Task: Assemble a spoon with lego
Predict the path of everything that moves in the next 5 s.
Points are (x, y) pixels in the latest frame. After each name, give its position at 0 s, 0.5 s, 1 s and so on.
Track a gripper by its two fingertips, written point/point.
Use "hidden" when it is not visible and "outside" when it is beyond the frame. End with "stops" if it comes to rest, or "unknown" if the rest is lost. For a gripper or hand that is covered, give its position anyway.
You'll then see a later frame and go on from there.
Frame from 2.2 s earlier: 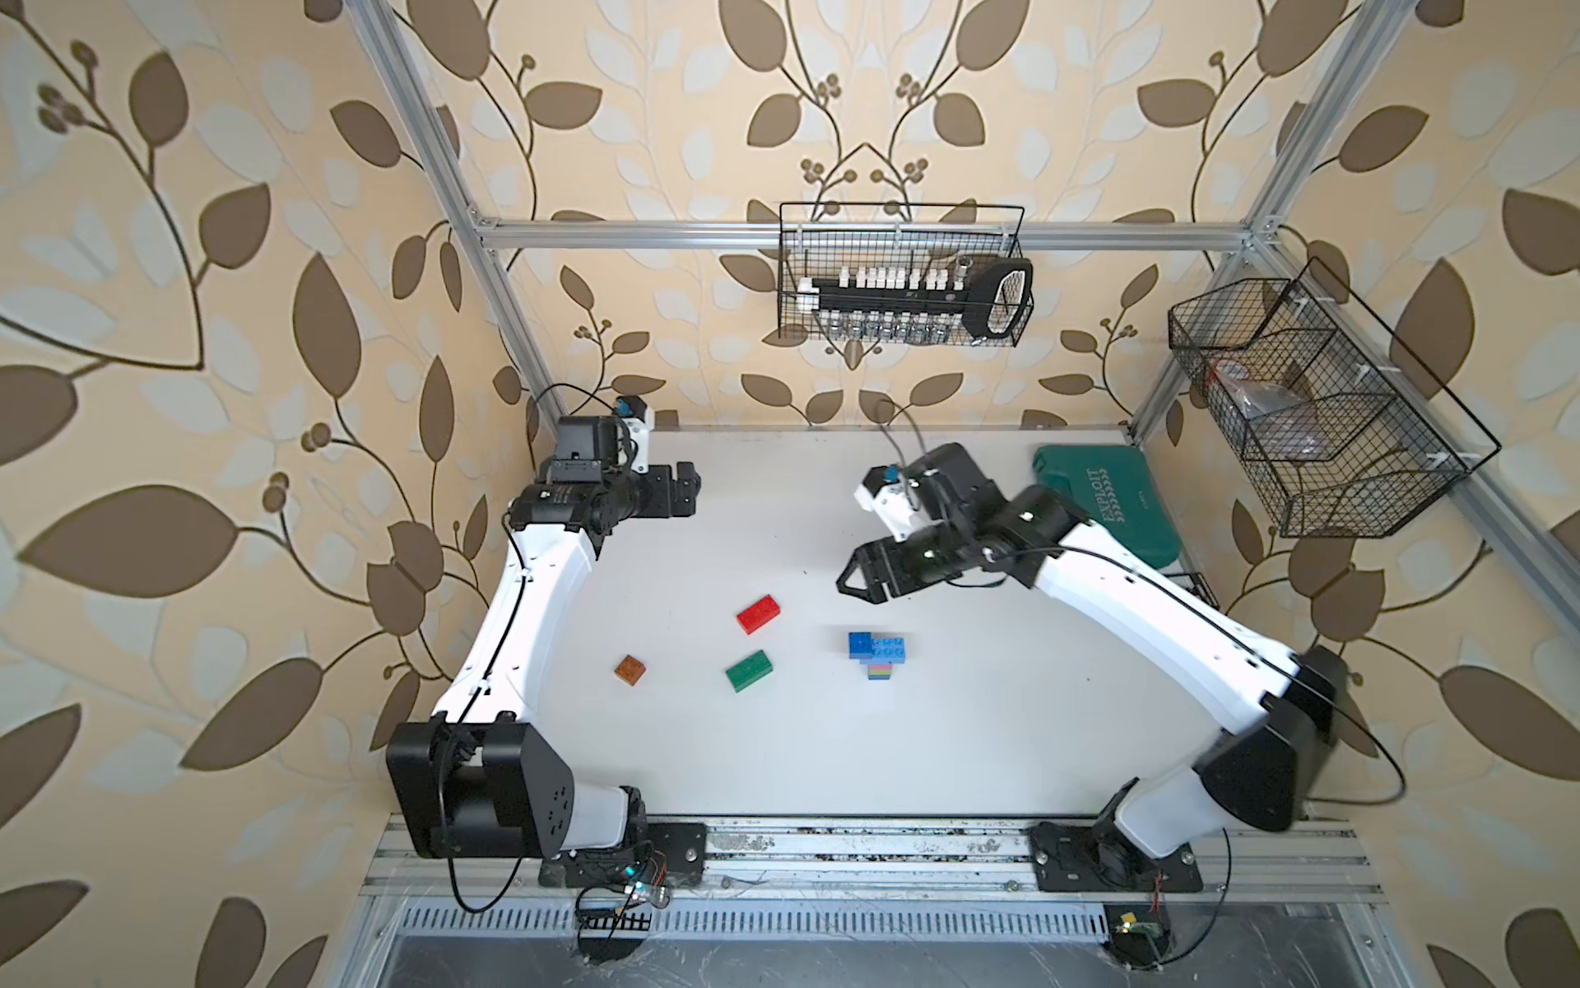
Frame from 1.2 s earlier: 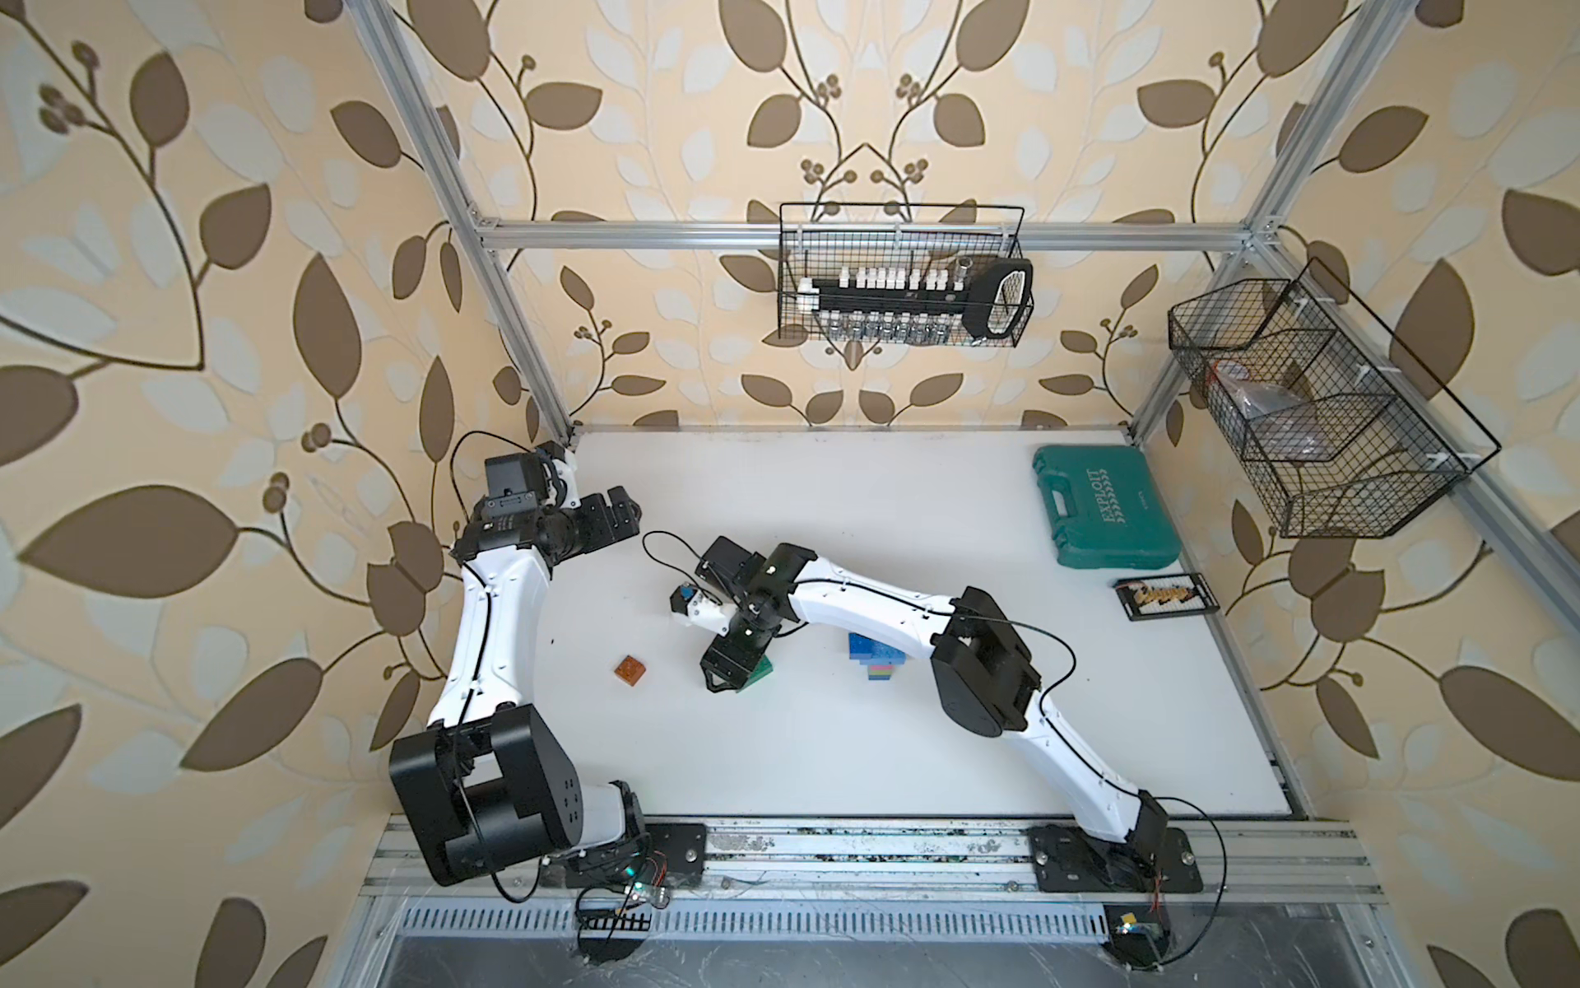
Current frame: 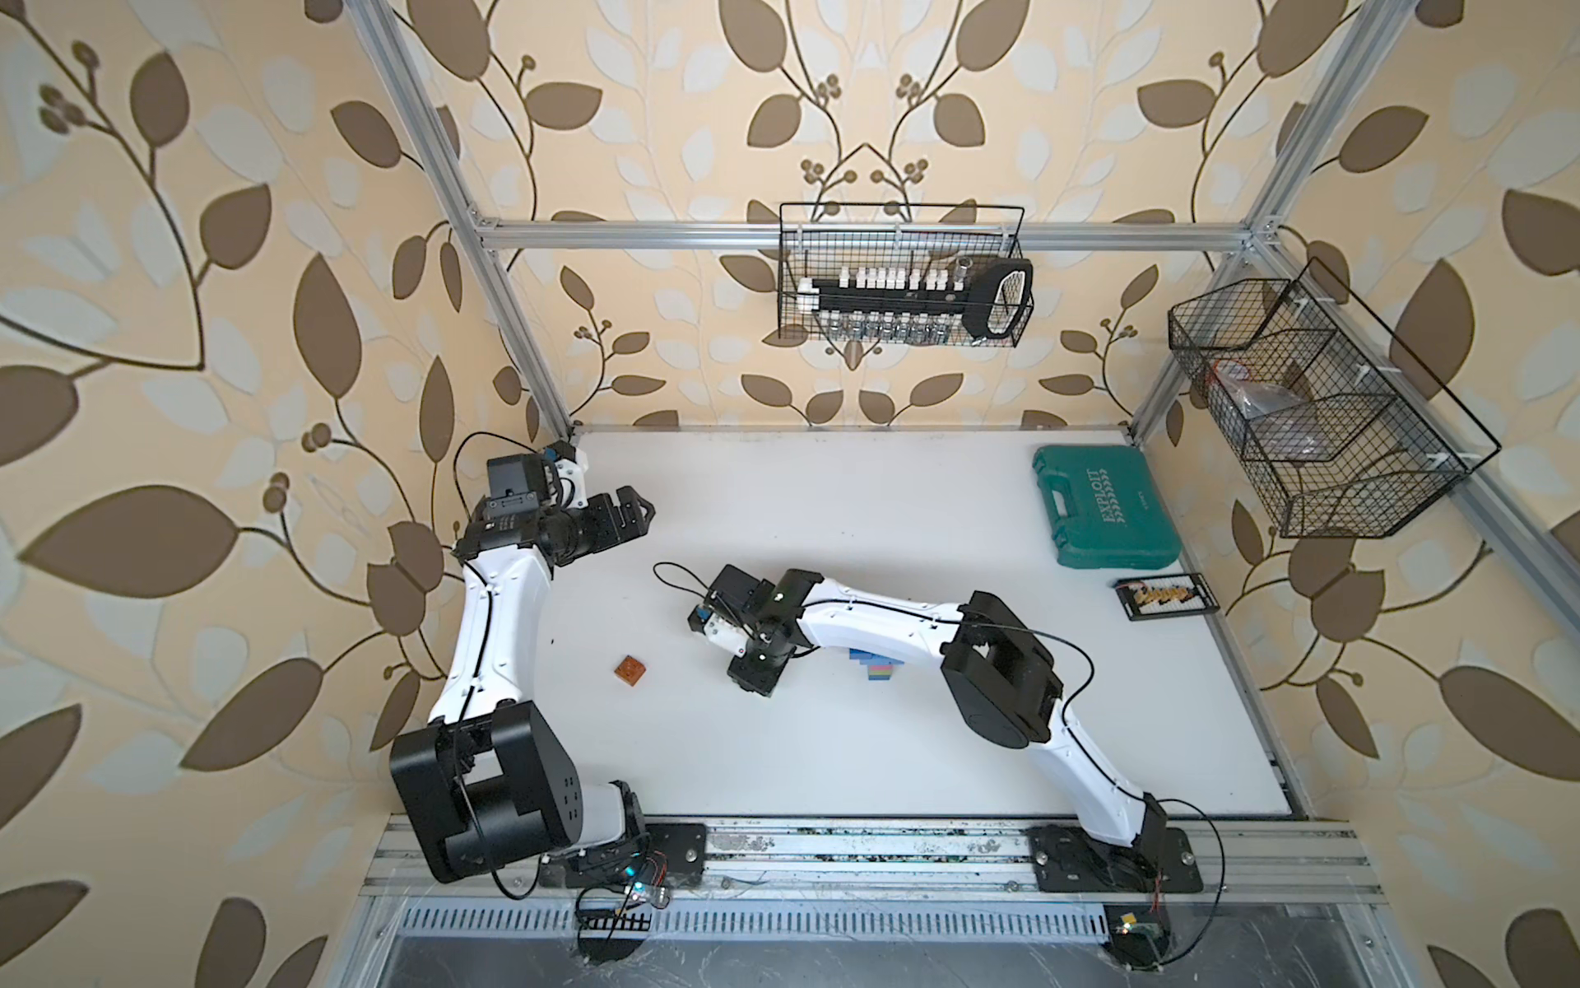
green lego brick: hidden (797, 529) (893, 594) (919, 643) (902, 644) (894, 641) stops
robot's left gripper: (597, 531)/(651, 510) (635, 532)/(690, 517) (752, 599)/(804, 591) (785, 642)/(835, 630) (791, 646)/(837, 631) (796, 646)/(841, 632) stops
robot's right gripper: (746, 682)/(754, 668) (792, 547)/(802, 533) (927, 635)/(931, 617) (911, 656)/(910, 639) (899, 657)/(898, 640) (888, 650)/(887, 634) stops

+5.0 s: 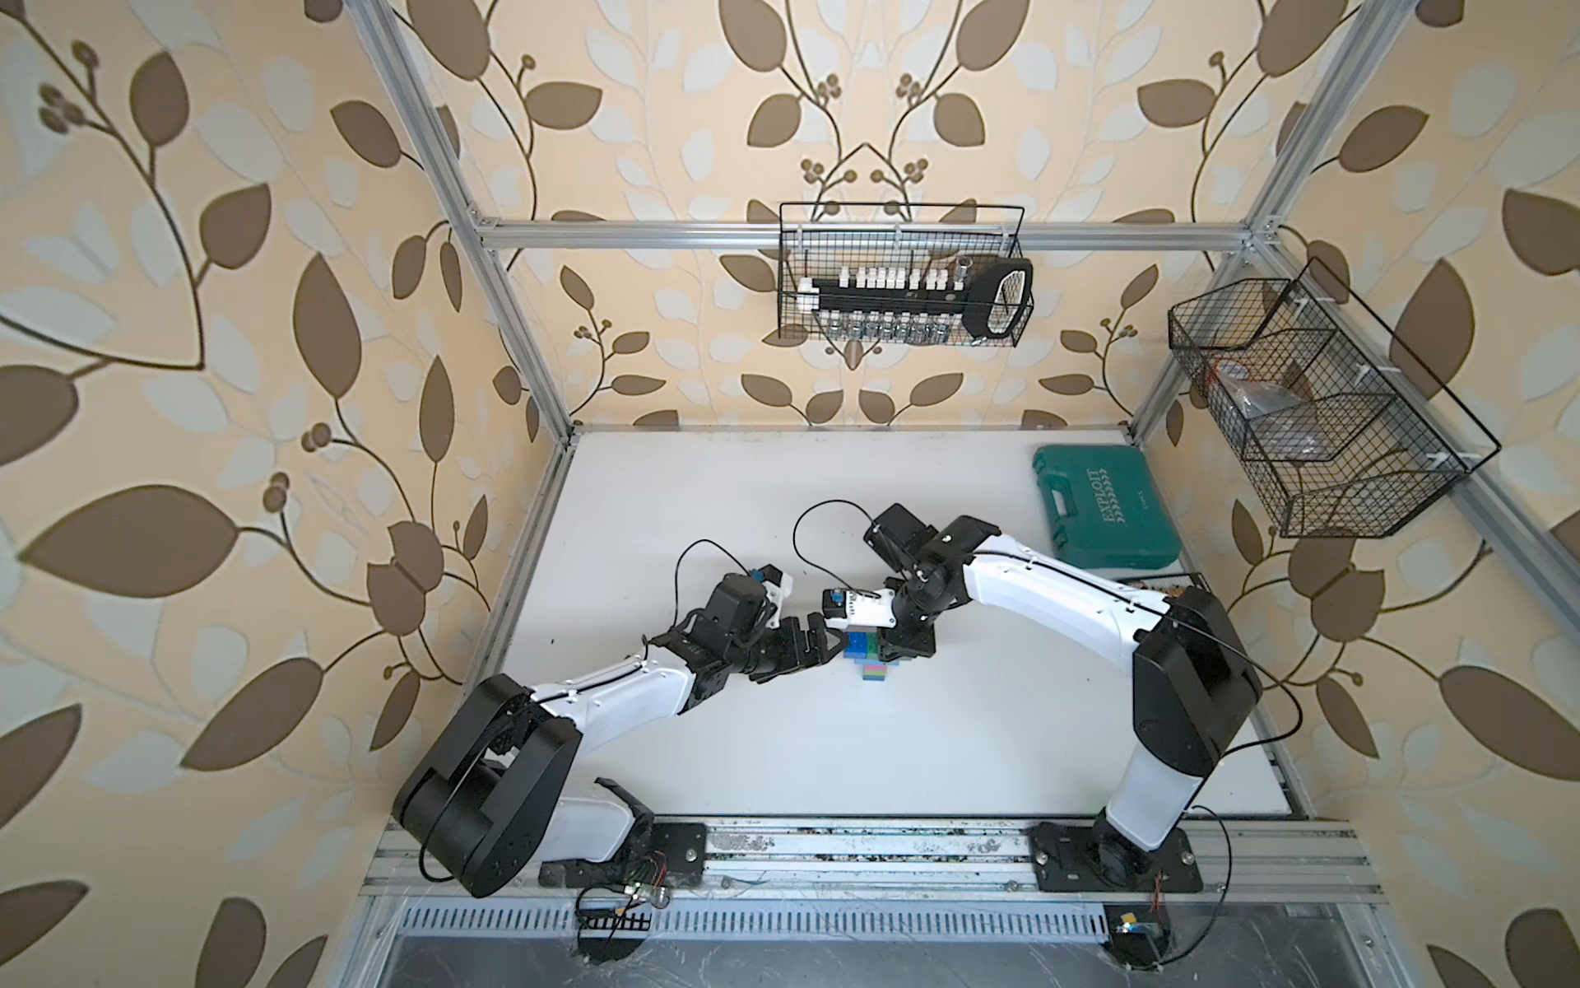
red lego brick: hidden hidden (758, 613) (758, 613) (759, 614) (762, 621) (773, 627) (812, 626) (850, 626) (880, 626) (878, 633)
robot's left gripper: (802, 656)/(847, 641) (801, 657)/(846, 643) (795, 642)/(844, 629) (645, 557)/(686, 519) (650, 587)/(686, 548) (637, 595)/(670, 553) (639, 597)/(672, 556) (691, 617)/(727, 586) (761, 656)/(803, 635) (774, 658)/(816, 638) (779, 663)/(822, 643)
robot's right gripper: (882, 658)/(882, 642) (881, 671)/(882, 631) (881, 658)/(885, 614) (814, 588)/(826, 542) (758, 631)/(762, 588) (757, 641)/(756, 604) (766, 632)/(766, 617) (834, 557)/(836, 538) (886, 624)/(885, 606) (880, 639)/(879, 621) (878, 644)/(877, 627)

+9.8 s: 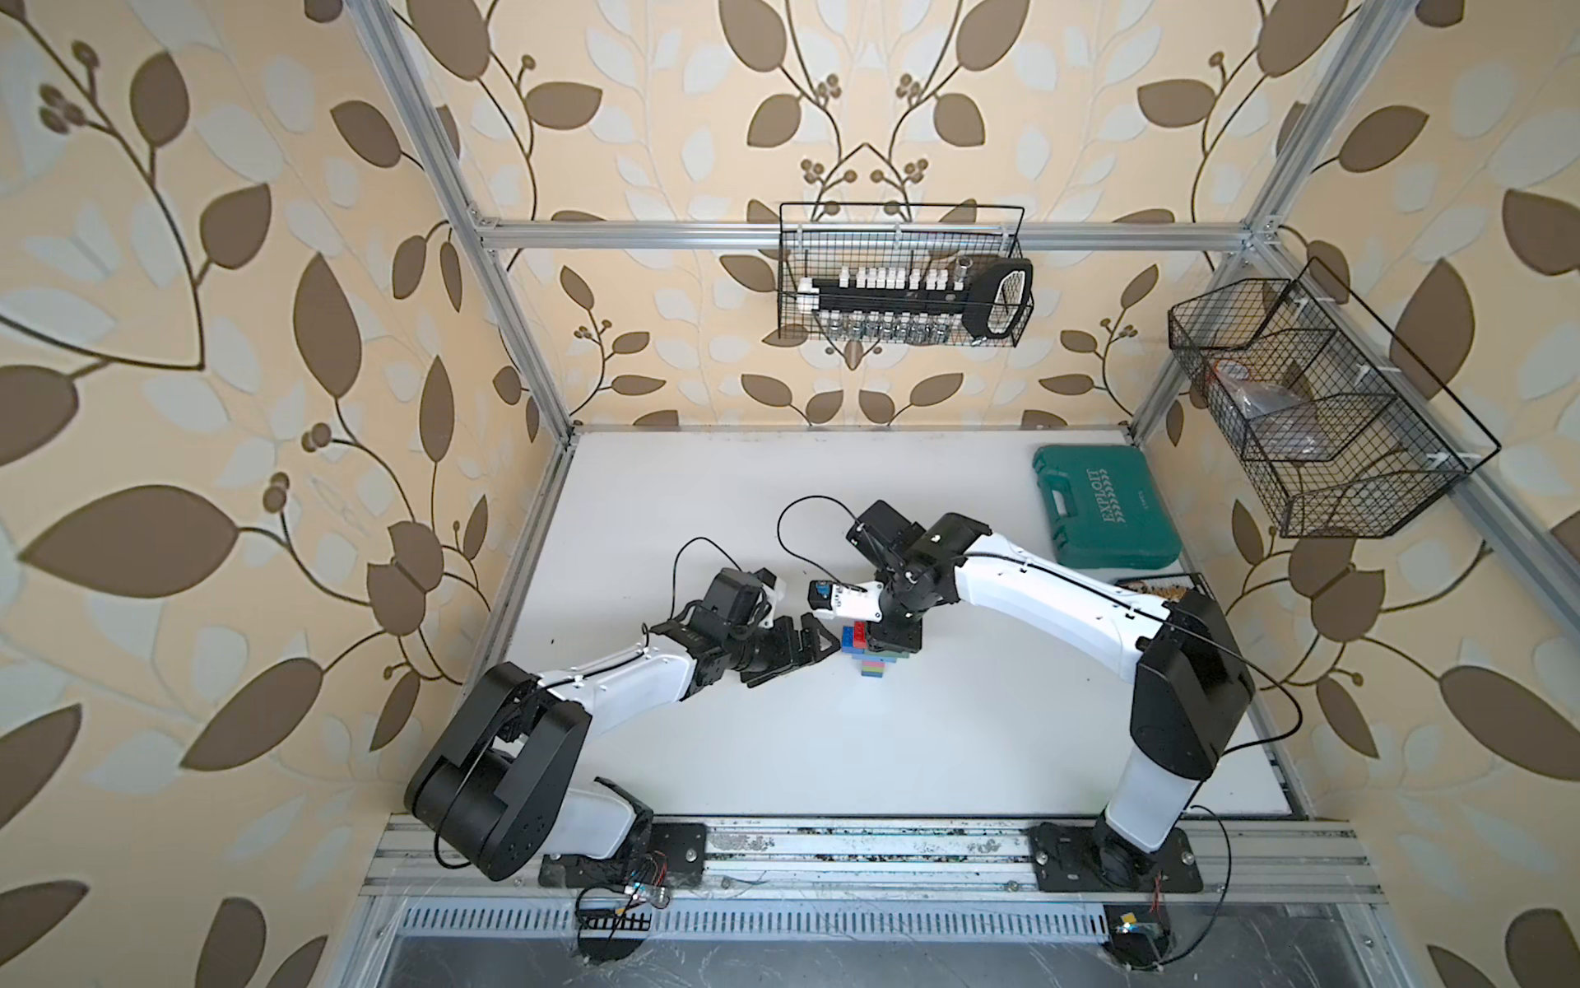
small orange lego brick: hidden hidden hidden (629, 669) (629, 669) (629, 657) (705, 603) (757, 594) (779, 586) (782, 585) (789, 556)
robot's left gripper: (793, 663)/(839, 645) (784, 661)/(833, 644) (638, 663)/(691, 619) (615, 676)/(665, 637) (624, 689)/(657, 665) (626, 670)/(645, 659) (754, 596)/(774, 596) (767, 598)/(794, 600) (771, 590)/(797, 593) (774, 584)/(795, 586) (782, 558)/(799, 564)
robot's right gripper: (872, 648)/(874, 628) (873, 661)/(876, 621) (864, 594)/(882, 552) (868, 558)/(893, 522) (875, 550)/(900, 515) (882, 555)/(908, 519) (923, 596)/(952, 560) (950, 603)/(984, 568) (952, 605)/(986, 569) (953, 609)/(987, 573) (953, 613)/(995, 593)

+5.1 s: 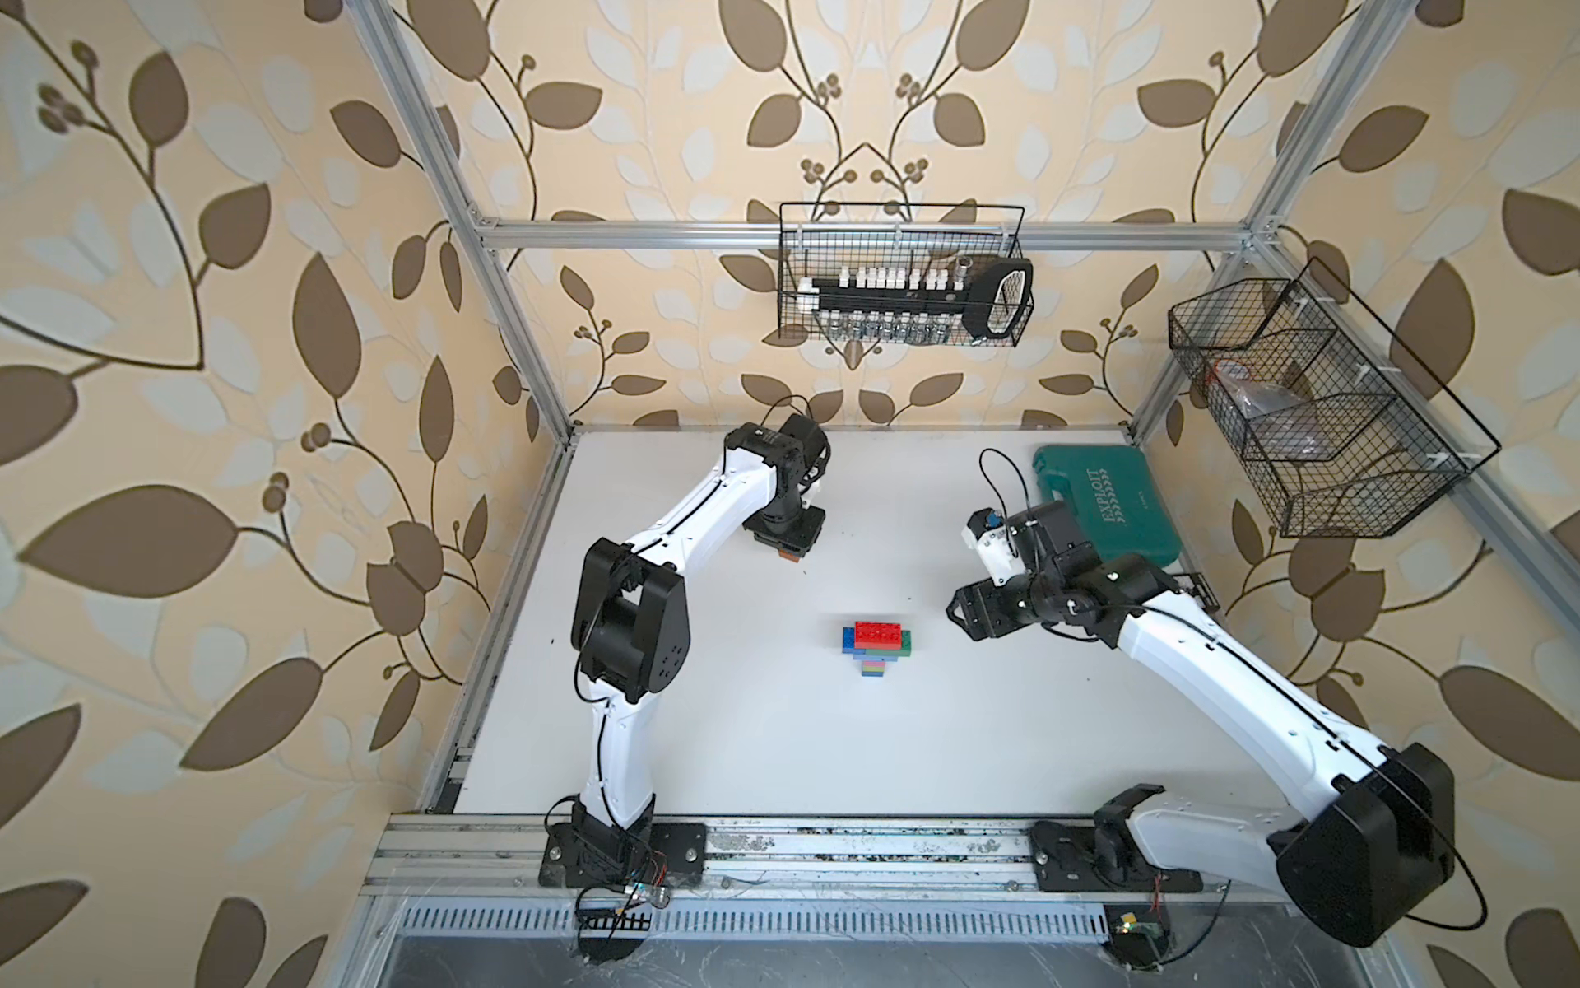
small orange lego brick: (790, 548) hidden hidden (881, 630) (879, 632) (879, 632) (879, 632) (879, 632) (880, 632) (881, 632) hidden
robot's left gripper: (784, 546)/(802, 553) (825, 539)/(839, 553) (888, 588)/(892, 609) (887, 622)/(887, 641) (880, 619)/(880, 639) (878, 620)/(877, 639) (879, 622)/(878, 641) (878, 623)/(878, 642) (878, 626)/(878, 645) (877, 622)/(877, 643) (865, 607)/(867, 666)
robot's right gripper: (950, 613)/(993, 597) (955, 610)/(1000, 600) (965, 632)/(1010, 628) (970, 638)/(1015, 638) stops

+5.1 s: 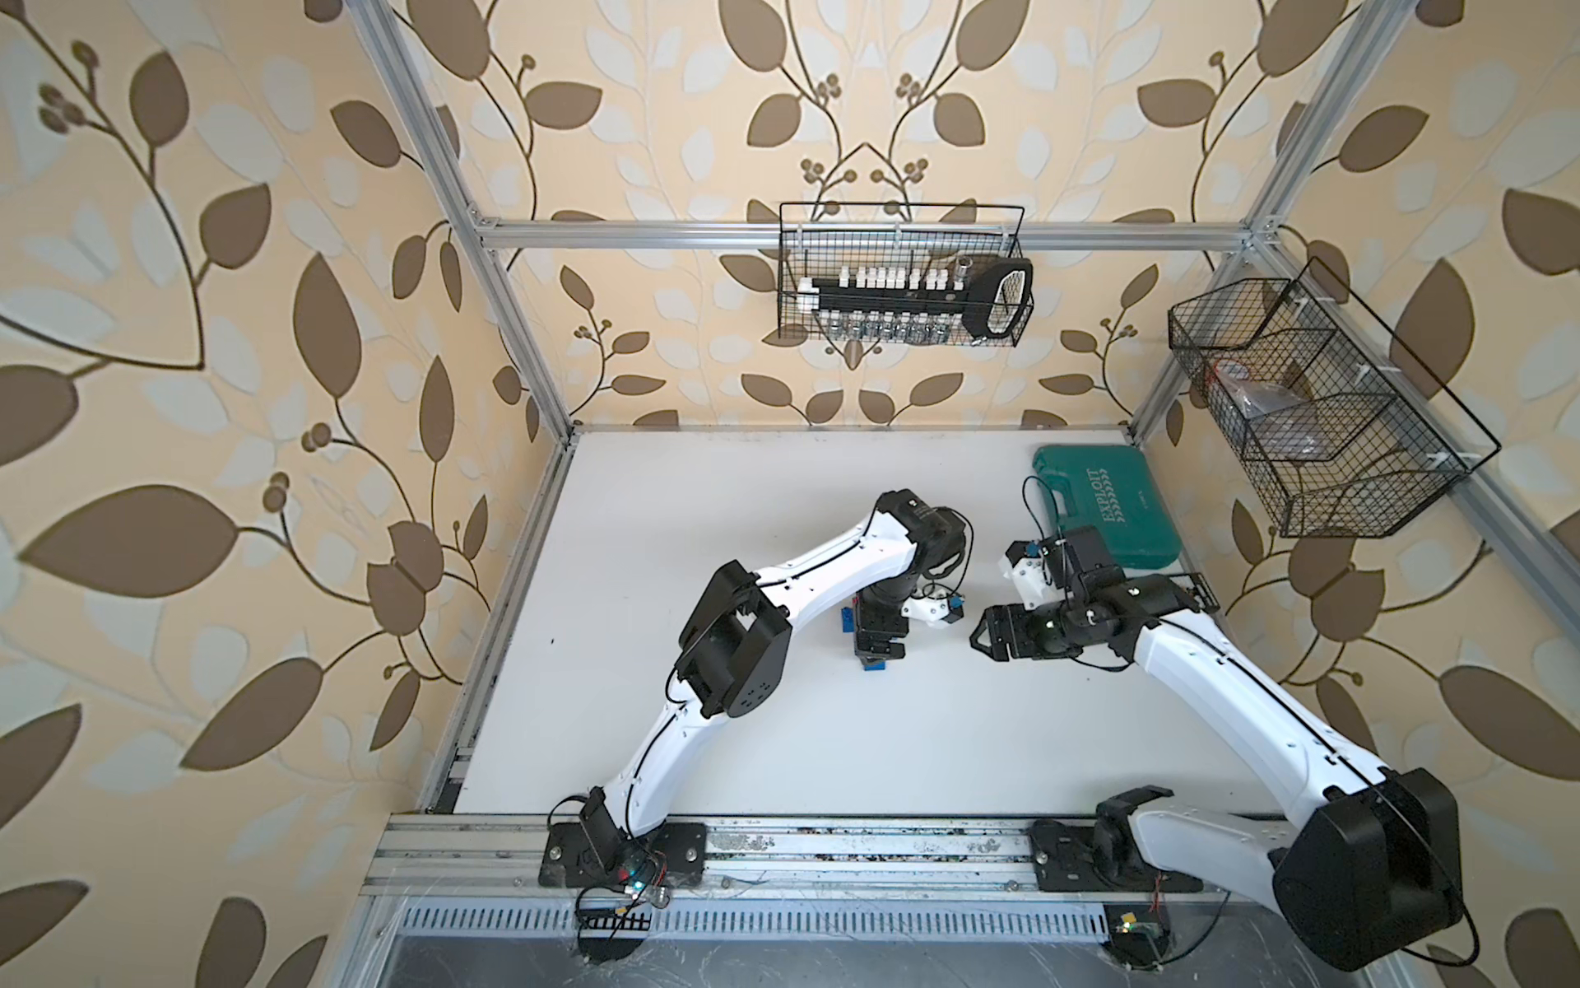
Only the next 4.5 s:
robot's left gripper: (864, 605)/(867, 664) (868, 601)/(872, 660) (862, 584)/(868, 639) (814, 482)/(847, 527) (637, 533)/(701, 538) (601, 584)/(664, 578) stops
robot's right gripper: (973, 642)/(1018, 641) (973, 643)/(1018, 641) (973, 642)/(1018, 640) (985, 607)/(1044, 605) (1044, 586)/(1113, 595) (1062, 564)/(1129, 581) (1028, 569)/(1091, 575) stops

